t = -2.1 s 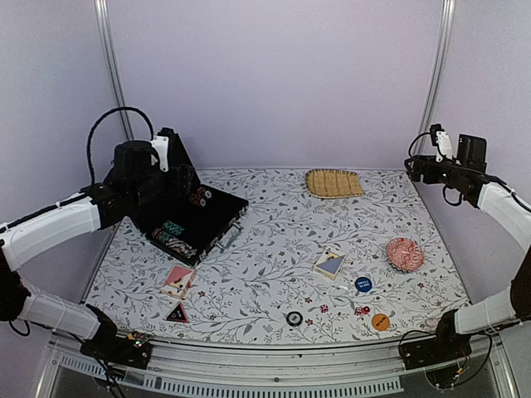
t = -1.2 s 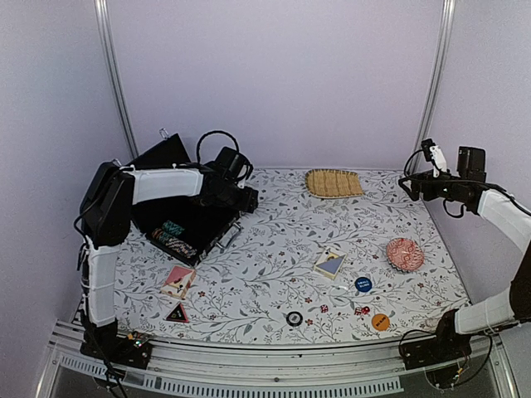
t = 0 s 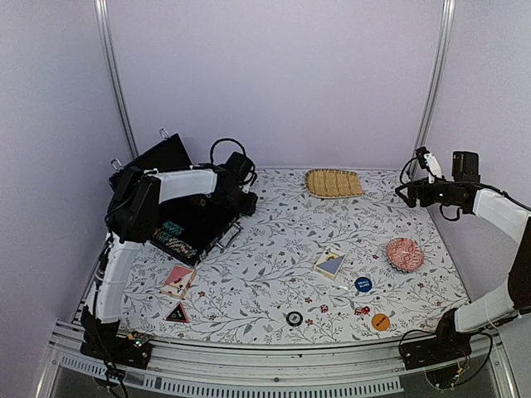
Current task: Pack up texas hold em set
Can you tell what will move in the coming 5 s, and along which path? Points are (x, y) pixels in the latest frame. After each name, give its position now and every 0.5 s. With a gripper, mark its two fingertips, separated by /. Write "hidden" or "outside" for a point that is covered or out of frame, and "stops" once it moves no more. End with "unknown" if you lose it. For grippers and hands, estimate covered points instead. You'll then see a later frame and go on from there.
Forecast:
black poker case: (183, 203) (191, 204) (209, 208) (227, 213) (246, 217) stops
robot's left gripper: (239, 208)/(253, 211) (253, 214)/(261, 219) (286, 238)/(291, 245) (300, 264)/(302, 273) (298, 249)/(302, 266) (221, 215)/(242, 232) (163, 240)/(188, 245) (162, 267)/(190, 271) (166, 275)/(193, 279) (168, 280)/(192, 283) (168, 282)/(188, 286)
robot's right gripper: (397, 190)/(417, 184) (396, 192)/(416, 186) (396, 194)/(415, 187) (395, 195)/(414, 189) (394, 196)/(413, 190) (393, 196)/(411, 190) (392, 198)/(410, 191) (389, 202)/(406, 195) stops

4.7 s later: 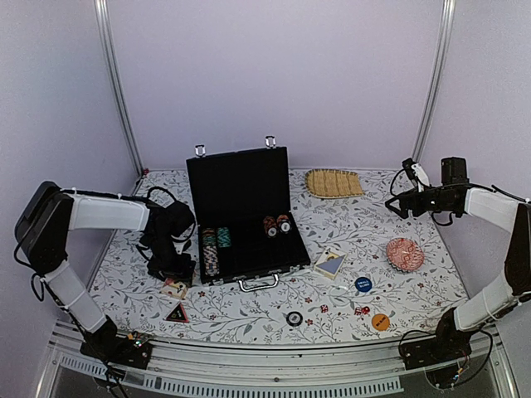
red card deck: (178, 281) (175, 274) (200, 259) (224, 243) (247, 230) stops
robot's left gripper: (168, 282)/(191, 286) (167, 271)/(188, 276) (200, 219)/(218, 229) (231, 219)/(242, 235) (244, 219)/(252, 238) (244, 222)/(250, 241) (244, 223)/(251, 242) (244, 224)/(251, 243) (242, 223)/(251, 248) (244, 209)/(256, 235) (240, 204)/(255, 216)
robot's right gripper: (386, 204)/(403, 196) (386, 204)/(402, 196) (384, 206)/(401, 197) (384, 206)/(401, 198) (385, 207)/(401, 198) (384, 208)/(401, 199) (384, 210)/(400, 201) (384, 212)/(400, 203) stops

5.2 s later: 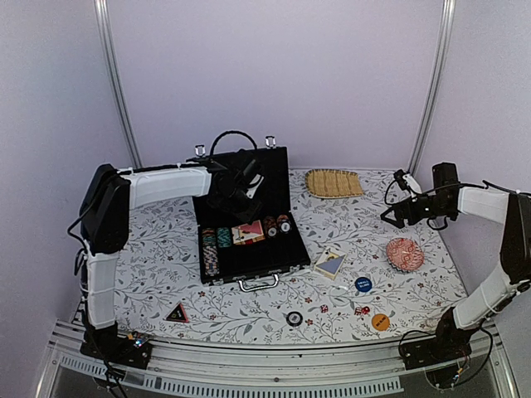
robot's left gripper: (241, 211)/(255, 218) (249, 221)/(263, 226) (248, 227)/(262, 232) (242, 225)/(254, 230) (245, 234)/(250, 236) (234, 198)/(263, 209) (256, 182)/(287, 196) (307, 204)/(328, 218) (322, 249)/(344, 264) (322, 256)/(342, 270) (323, 258)/(343, 273)
robot's right gripper: (382, 216)/(397, 208) (380, 218)/(396, 210) (380, 219)/(395, 210) (379, 220)/(394, 212) (377, 221)/(392, 212) (375, 219)/(392, 212) (384, 188)/(402, 176) (392, 195)/(414, 183) stops

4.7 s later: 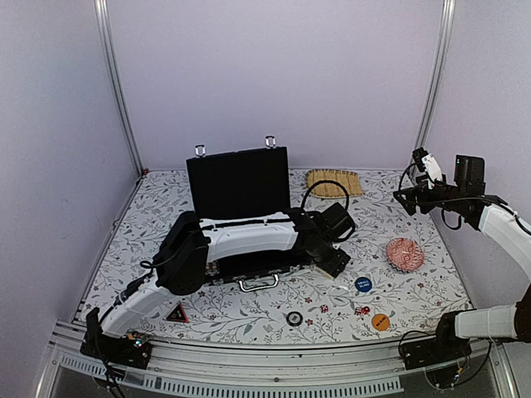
blue card deck: (330, 263) hidden hidden hidden (297, 236) (262, 237) (254, 248) (254, 254) stops
robot's left gripper: (324, 258)/(342, 271) (325, 260)/(346, 279) (328, 262)/(344, 277) (327, 248)/(340, 266) (287, 228)/(297, 248) (247, 231)/(256, 251) (247, 242)/(255, 261) (248, 247)/(255, 267) (244, 237)/(255, 264) (217, 233)/(232, 247) (220, 249)/(220, 249)
robot's right gripper: (394, 194)/(417, 180) (394, 194)/(416, 180) (393, 195)/(415, 180) (393, 195)/(415, 180) (392, 197)/(413, 183) (391, 200)/(411, 186) (390, 201)/(411, 186) (389, 203)/(410, 188) (389, 204)/(409, 189) (387, 209)/(406, 195) (386, 211)/(405, 197)

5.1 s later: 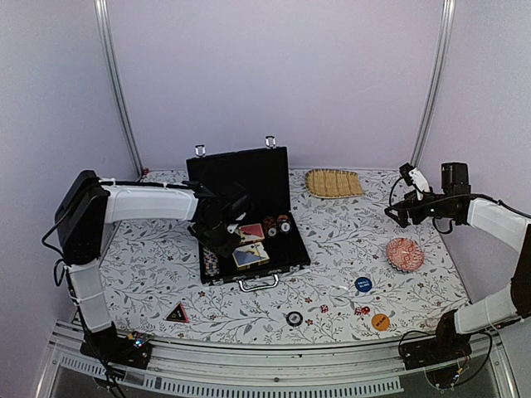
robot's left gripper: (222, 249)/(222, 249) (229, 252)/(229, 252) (235, 244)/(235, 244) (231, 234)/(231, 234) (249, 244)/(249, 244) (255, 247)/(255, 247) (257, 246)/(257, 246) (255, 259)/(255, 259) (258, 244)/(259, 245) (256, 238)/(258, 239) (255, 230)/(259, 233)
robot's right gripper: (386, 211)/(405, 197) (386, 212)/(405, 198) (386, 213)/(405, 199) (385, 214)/(404, 201) (385, 214)/(404, 201) (385, 216)/(403, 202) (384, 216)/(403, 202) (386, 132)/(401, 127) (411, 63)/(413, 71) (422, 54)/(418, 66) (425, 51)/(419, 64)

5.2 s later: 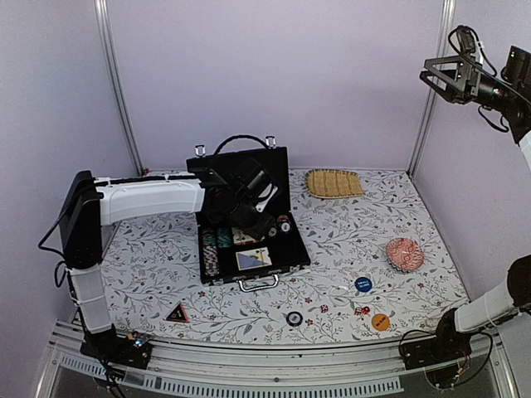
clear dealer button: (339, 294) (339, 294) (339, 294) (339, 294) (339, 294) (339, 294) (339, 294) (339, 292) (317, 267) (282, 235) (255, 222)
robot's left gripper: (253, 222)/(267, 231) (270, 207)/(296, 229) (286, 232)/(310, 254) (237, 200)/(260, 211) (208, 200)/(231, 210) (208, 199)/(232, 208) (208, 198)/(232, 208) (209, 198)/(232, 208) (206, 195)/(230, 204) (185, 187)/(211, 192) (167, 185)/(194, 185)
robot's right gripper: (425, 64)/(421, 75) (395, 171)/(407, 166) (391, 196)/(404, 180) (350, 260)/(353, 238) (344, 297)/(340, 273) (345, 307)/(340, 282) (342, 309)/(337, 287) (343, 307)/(339, 288) (326, 281)/(323, 261) (275, 236)/(276, 216) (254, 230)/(257, 212)

